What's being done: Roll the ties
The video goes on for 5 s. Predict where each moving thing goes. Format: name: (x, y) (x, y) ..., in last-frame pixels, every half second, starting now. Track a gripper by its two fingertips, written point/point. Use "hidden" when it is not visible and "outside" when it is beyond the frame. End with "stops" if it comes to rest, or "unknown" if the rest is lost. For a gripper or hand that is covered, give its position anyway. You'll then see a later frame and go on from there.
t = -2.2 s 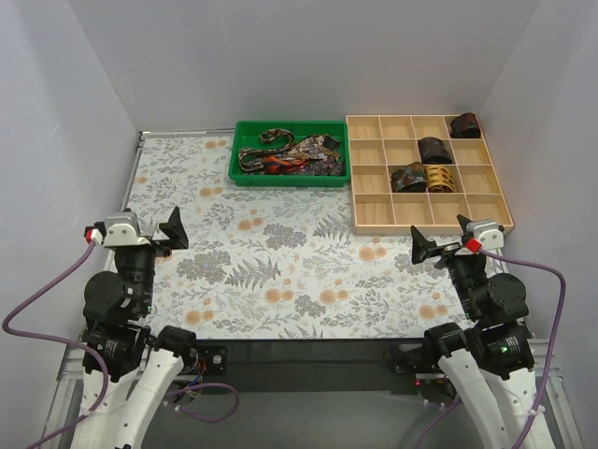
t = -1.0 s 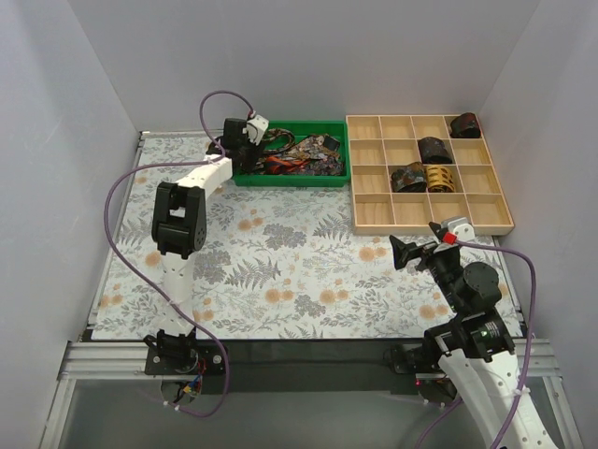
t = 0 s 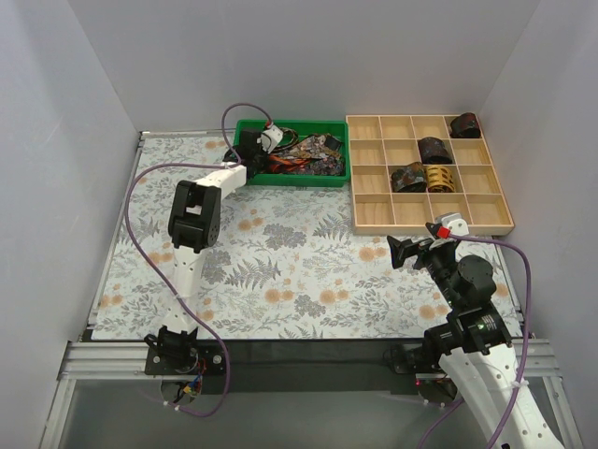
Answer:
brown floral patterned tie: (297, 152) (285, 147) (212, 151) (258, 177) (262, 216) (249, 256) (249, 254) (249, 252) (250, 250) (252, 248) (254, 245)
robot's left gripper: (255, 160)/(255, 160) (240, 114)/(240, 114) (213, 58)/(213, 58) (278, 131)/(278, 131) (262, 190)/(262, 190) (304, 249)/(304, 249) (294, 212)/(312, 213) (232, 241)/(245, 231) (223, 256)/(231, 248) (214, 245)/(220, 240) (187, 235)/(194, 231)
robot's right gripper: (390, 235)/(423, 224) (389, 236)/(422, 224) (388, 238)/(421, 224) (380, 243)/(410, 226) (372, 242)/(400, 223) (362, 253)/(385, 234) (326, 280)/(345, 259) (284, 283)/(301, 263) (278, 287)/(291, 272) (292, 276)/(292, 276) (322, 246)/(322, 246)

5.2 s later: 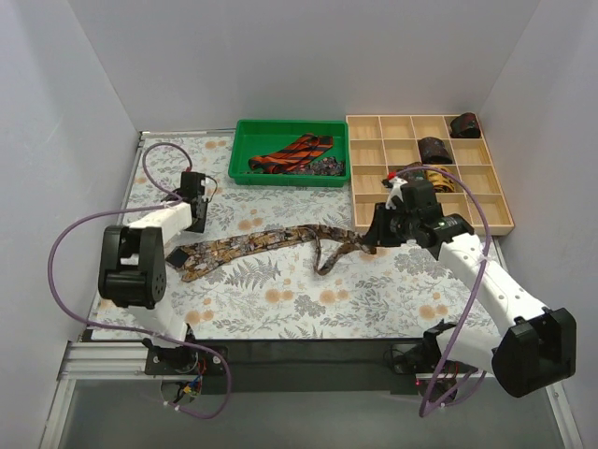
brown floral patterned tie: (255, 244) (256, 244) (257, 243) (260, 240) (262, 238) (260, 232) (254, 225) (248, 218) stops
robot's left gripper: (190, 229)/(199, 224) (210, 249)/(219, 237) (215, 264)/(222, 250) (214, 268)/(219, 257) (209, 258)/(213, 249) (201, 239)/(207, 231) (177, 212)/(184, 204) (171, 210)/(180, 199) (181, 216)/(192, 204) (186, 218)/(196, 206) (187, 218)/(197, 206)
robot's right gripper: (364, 240)/(369, 240) (346, 244)/(368, 238) (320, 273)/(338, 261) (325, 277)/(331, 273) (345, 251)/(345, 251) (359, 244)/(372, 239) (360, 249)/(386, 237) (360, 264)/(381, 247) (361, 261)/(376, 239) (362, 266)/(375, 240) (366, 264)/(378, 240)

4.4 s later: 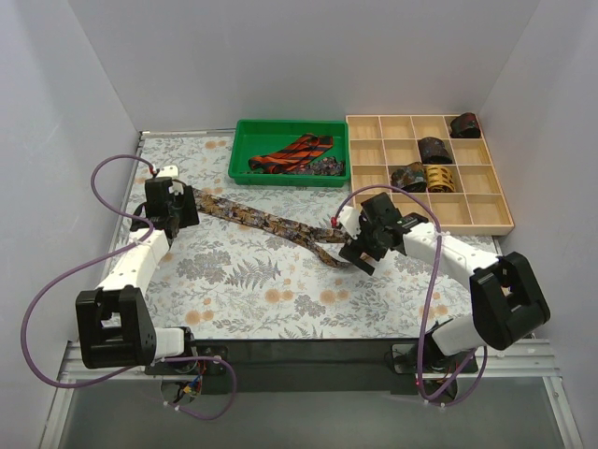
brown floral patterned tie: (247, 216) (247, 216) (247, 216) (254, 222) (261, 227) (263, 227) (265, 231) (267, 237) stops
robot's left gripper: (185, 218)/(195, 206) (187, 218)/(197, 206) (186, 218)/(197, 206) (187, 220)/(198, 209) (190, 212)/(201, 198) (195, 199)/(201, 191) (200, 192)/(202, 190) (167, 202)/(170, 200) (170, 198)/(175, 194) stops
robot's right gripper: (360, 265)/(373, 239) (366, 265)/(378, 240) (368, 253)/(368, 252) (356, 273)/(356, 273) (368, 282)/(368, 282) (371, 281)/(371, 281) (372, 283)/(372, 283) (374, 287)/(376, 288) (380, 267)/(396, 266) (371, 287)/(387, 293) (379, 293)/(382, 294)

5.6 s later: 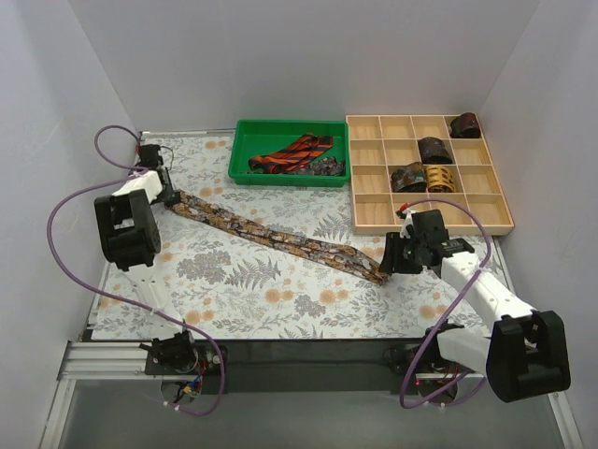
robot's left gripper: (163, 201)/(168, 195) (171, 201)/(175, 192) (185, 210)/(188, 202) (186, 209)/(187, 205) (187, 206)/(187, 206) (185, 199)/(185, 199) (184, 199)/(184, 199) (186, 198)/(186, 198) (185, 197)/(185, 197) (178, 209)/(178, 209) (167, 222)/(171, 213)
robot's right gripper: (380, 268)/(391, 269) (375, 272)/(392, 273) (374, 272)/(390, 273) (375, 271)/(391, 273) (381, 276)/(390, 277) (390, 279)/(390, 279) (387, 282)/(389, 282) (376, 275)/(391, 280) (382, 279)/(385, 281) (390, 272)/(390, 272) (388, 264)/(398, 265)

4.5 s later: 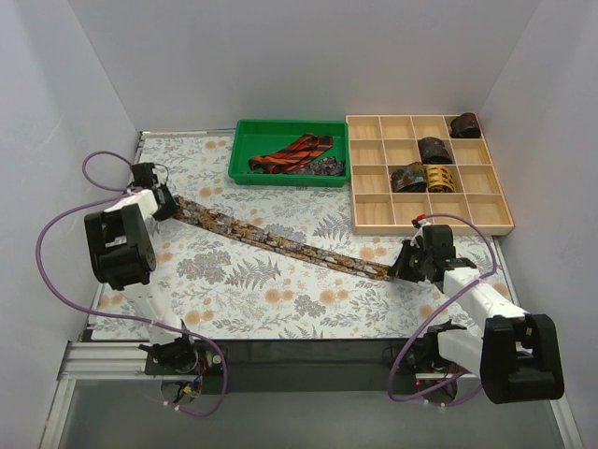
robot's left gripper: (178, 210)/(178, 209) (167, 222)/(171, 213) (243, 202)/(265, 193) (321, 236)/(336, 251) (326, 258)/(337, 275) (331, 264)/(336, 272) (330, 262)/(338, 273) (341, 236)/(355, 244) (345, 244)/(360, 247) (348, 250)/(362, 252) (362, 254)/(374, 253)
robot's right gripper: (390, 272)/(390, 272) (388, 264)/(398, 265) (382, 261)/(404, 264) (388, 255)/(416, 259) (386, 259)/(413, 263) (384, 261)/(410, 265) (383, 262)/(409, 267) (387, 262)/(404, 269) (391, 259)/(401, 265) (395, 266)/(399, 268) (397, 268)/(399, 268)

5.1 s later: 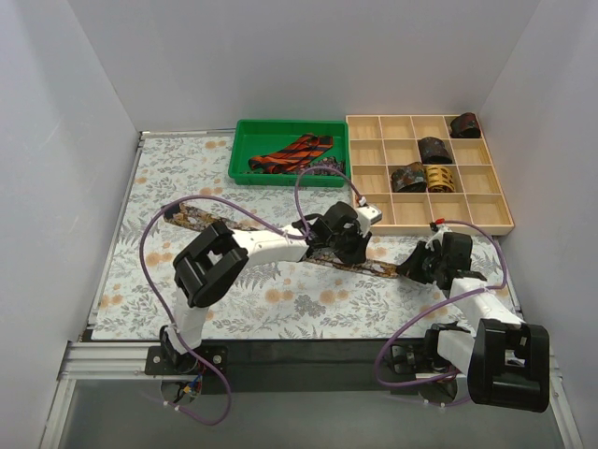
robot's left gripper: (370, 261)/(371, 261) (363, 265)/(364, 265) (364, 265)/(365, 264) (365, 264)/(366, 264) (365, 264)/(366, 263) (363, 264)/(364, 264) (353, 263)/(355, 263) (345, 259)/(346, 259) (346, 263)/(346, 263) (348, 264)/(349, 264) (348, 258)/(351, 256)
robot's right gripper: (398, 268)/(399, 268) (402, 262)/(402, 262) (398, 256)/(398, 256) (389, 258)/(389, 258) (368, 254)/(368, 254) (359, 253)/(363, 253) (360, 255)/(361, 255) (361, 253)/(362, 253) (353, 253)/(356, 253) (347, 253)/(351, 254) (346, 253)/(353, 254)

